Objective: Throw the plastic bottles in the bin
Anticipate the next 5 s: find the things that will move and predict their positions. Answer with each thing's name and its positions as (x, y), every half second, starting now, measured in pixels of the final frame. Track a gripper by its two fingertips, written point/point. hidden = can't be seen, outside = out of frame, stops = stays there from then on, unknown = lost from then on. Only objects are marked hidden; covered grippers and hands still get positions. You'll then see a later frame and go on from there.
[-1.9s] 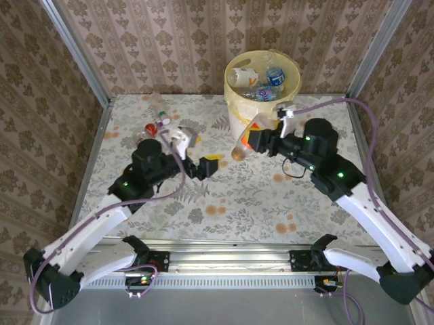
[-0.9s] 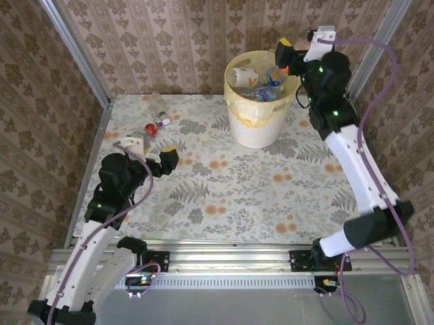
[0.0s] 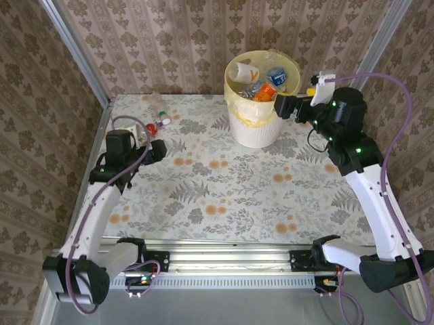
red-label bottle with purple cap: (146, 133) (146, 133) (146, 133) (146, 133) (147, 133) (149, 140) (165, 136) (193, 141) (211, 151) (218, 154) (220, 153)
robot's left gripper: (137, 152)/(160, 145) (126, 138)/(151, 135) (128, 132)/(150, 133) (131, 136)/(152, 136) (138, 142)/(155, 141) (140, 150)/(155, 149) (155, 143)/(171, 145) (177, 140)/(193, 150) (200, 152)/(214, 165) (212, 154)/(225, 169) (214, 154)/(226, 168)
robot's right gripper: (280, 93)/(308, 90) (278, 114)/(304, 109) (274, 123)/(297, 118) (274, 126)/(297, 121) (274, 126)/(297, 121) (274, 128)/(297, 123) (269, 130)/(290, 126) (248, 135)/(265, 130) (228, 141)/(243, 136) (218, 150)/(232, 144) (218, 155)/(229, 149)

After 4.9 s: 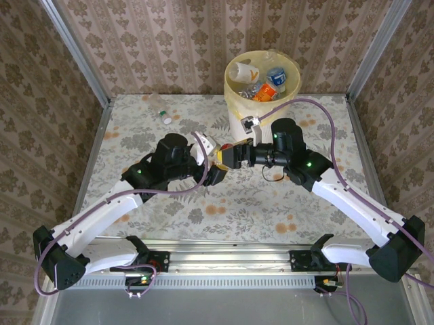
red-label bottle with purple cap: (220, 154) (223, 151) (226, 149) (268, 109) (298, 91) (267, 86) (239, 85) stops
robot's left gripper: (214, 154)/(226, 168) (216, 154)/(228, 169) (211, 148)/(228, 168) (173, 144)/(197, 158) (160, 144)/(185, 153) (156, 143)/(181, 150) (157, 143)/(180, 146) (145, 136)/(169, 133) (148, 123)/(169, 119) (154, 126)/(171, 121) (157, 123)/(172, 118)
robot's right gripper: (218, 154)/(229, 148) (221, 155)/(228, 151) (224, 151)/(232, 147) (261, 111)/(274, 103) (306, 97)/(325, 89) (267, 65)/(287, 62) (278, 71)/(306, 70) (278, 97)/(305, 96) (280, 111)/(305, 109) (277, 119)/(301, 116) (275, 123)/(299, 120)

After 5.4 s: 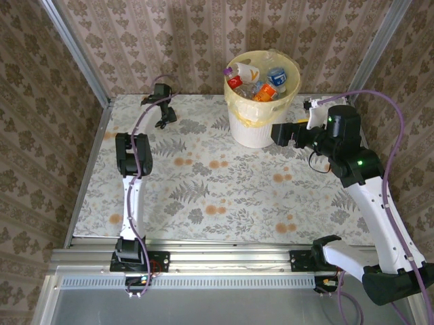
clear bottle with green neck ring: hidden hidden (158, 111) (184, 118) (220, 136) (231, 142) (253, 134) (281, 117) (309, 101) (298, 86) (272, 84)
robot's left gripper: (161, 122)/(170, 119) (158, 131)/(165, 129) (159, 130)/(167, 129) (180, 142)/(187, 146) (212, 160)/(218, 168) (220, 161)/(226, 169) (221, 160)/(228, 168) (206, 149)/(226, 171) (166, 149)/(191, 162) (160, 151)/(186, 162) (149, 149)/(177, 157)
robot's right gripper: (274, 126)/(297, 122) (273, 129)/(296, 126) (271, 127)/(293, 125) (264, 125)/(283, 123) (244, 130)/(260, 128) (238, 132)/(254, 130) (237, 132)/(247, 131) (243, 125)/(253, 123) (307, 98)/(326, 92) (293, 67)/(313, 64) (287, 62)/(317, 63)

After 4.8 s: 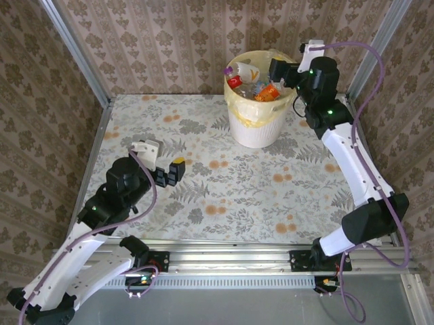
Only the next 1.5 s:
clear bottle with green neck ring: (274, 80) (269, 89) stops
robot's left gripper: (153, 149)/(180, 158) (146, 150)/(174, 156) (133, 152)/(162, 154) (116, 163)/(143, 157)
robot's right gripper: (277, 59)/(306, 59) (299, 64)/(330, 65) (292, 86)/(321, 83) (292, 138)/(318, 140)

